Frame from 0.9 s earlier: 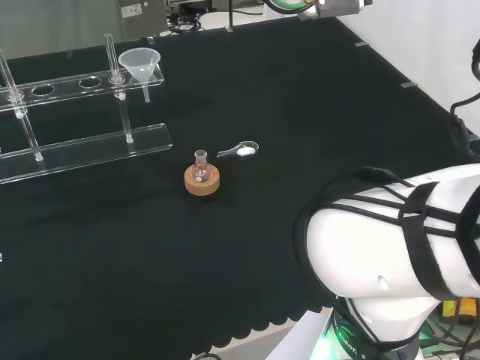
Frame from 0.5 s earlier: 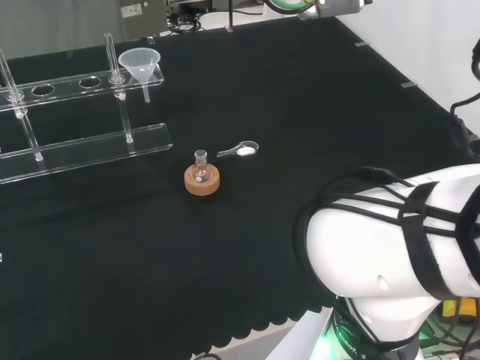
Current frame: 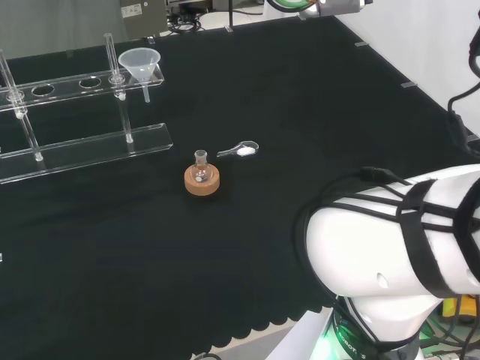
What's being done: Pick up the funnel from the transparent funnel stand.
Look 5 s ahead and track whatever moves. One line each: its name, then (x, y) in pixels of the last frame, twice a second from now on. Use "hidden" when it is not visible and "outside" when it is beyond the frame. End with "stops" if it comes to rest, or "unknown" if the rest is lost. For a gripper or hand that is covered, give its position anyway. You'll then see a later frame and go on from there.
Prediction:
robot's hand: outside outside outside outside outside outside (143, 15) (133, 26) (123, 42) (115, 46) (115, 49)

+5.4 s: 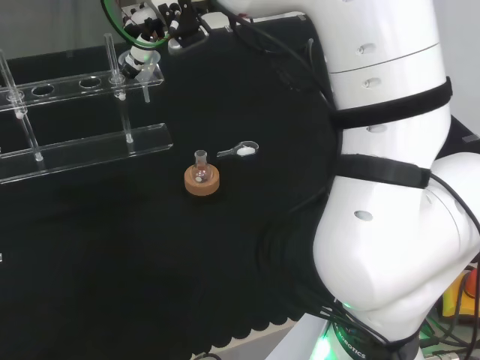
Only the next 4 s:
translucent plastic funnel: (140, 66) (140, 66) (140, 66) (140, 66) (140, 67) (139, 68) (138, 56) (143, 44) (150, 33)
robot's hand: (115, 49) (116, 51) (118, 51) (119, 57) (118, 60) (131, 67) (131, 57) (133, 34) (143, 23)

